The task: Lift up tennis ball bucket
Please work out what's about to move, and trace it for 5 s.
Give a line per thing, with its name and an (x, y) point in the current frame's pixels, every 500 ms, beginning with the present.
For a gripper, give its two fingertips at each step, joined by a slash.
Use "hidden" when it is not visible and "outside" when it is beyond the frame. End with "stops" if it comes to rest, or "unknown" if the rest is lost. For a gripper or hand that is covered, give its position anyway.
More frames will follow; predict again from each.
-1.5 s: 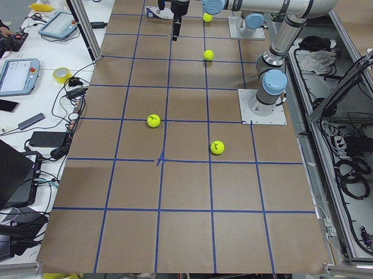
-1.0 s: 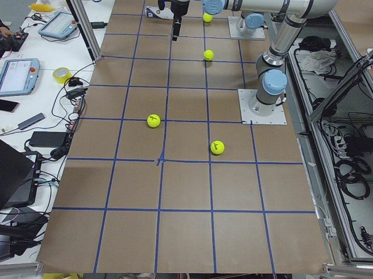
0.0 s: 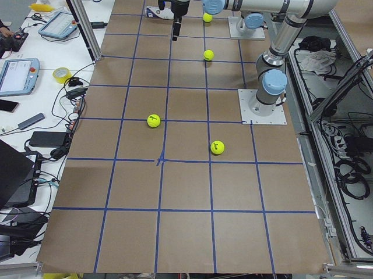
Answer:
robot's right gripper: outside outside outside (151, 6)/outside (148, 10)/(152, 3) (149, 14)/(151, 6) (148, 19)/(149, 11) (149, 20)/(149, 13) (149, 19)/(150, 13) (149, 16)/(149, 10) (149, 15)/(147, 11)

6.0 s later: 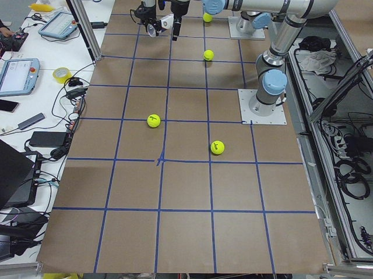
clear tennis ball can with white label: (161, 25) (163, 33) (165, 42) (166, 49) (167, 54) (167, 59) (167, 59) (167, 59) (167, 59) (167, 59) hidden
robot's left gripper: (174, 41)/(175, 30) (174, 41)/(175, 30) (174, 42)/(175, 30) (174, 41)/(175, 30) (174, 41)/(175, 30) (175, 42)/(176, 31) (175, 42)/(175, 31) (176, 47)/(176, 34) (174, 58)/(173, 45) (167, 62)/(166, 48) (164, 67)/(163, 53)
robot's right gripper: (158, 37)/(149, 33) (161, 45)/(151, 43) (168, 54)/(157, 53) (172, 63)/(161, 64) (174, 68)/(163, 69) (175, 67)/(162, 68) (171, 61)/(158, 61) (166, 47)/(153, 47) (164, 21)/(154, 19) (169, 3)/outside outside

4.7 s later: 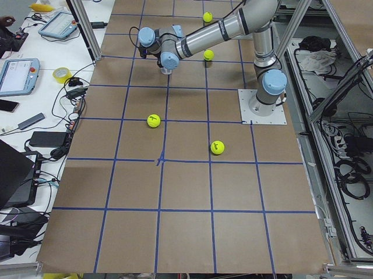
clear tennis ball can with white label: (167, 59) hidden hidden hidden (156, 43) (155, 46) (153, 50) (152, 54) stops
robot's left gripper: (164, 65)/(164, 50) (165, 67)/(164, 53) (166, 66)/(166, 57) (162, 54)/(162, 52) (157, 37)/(157, 36) (153, 38)/(153, 38) (151, 41)/(151, 40) (153, 44)/(154, 43) (153, 45)/(155, 41) (153, 34)/(158, 25) (170, 19)/(174, 9)

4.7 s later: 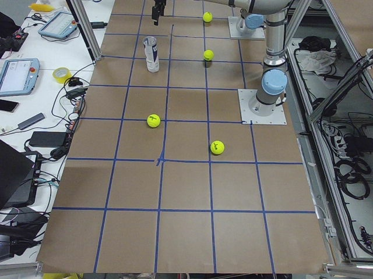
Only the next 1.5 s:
robot's left gripper: (157, 25)/(162, 16) (178, 22)/(182, 12) (182, 29)/(184, 18) (185, 34)/(187, 23)

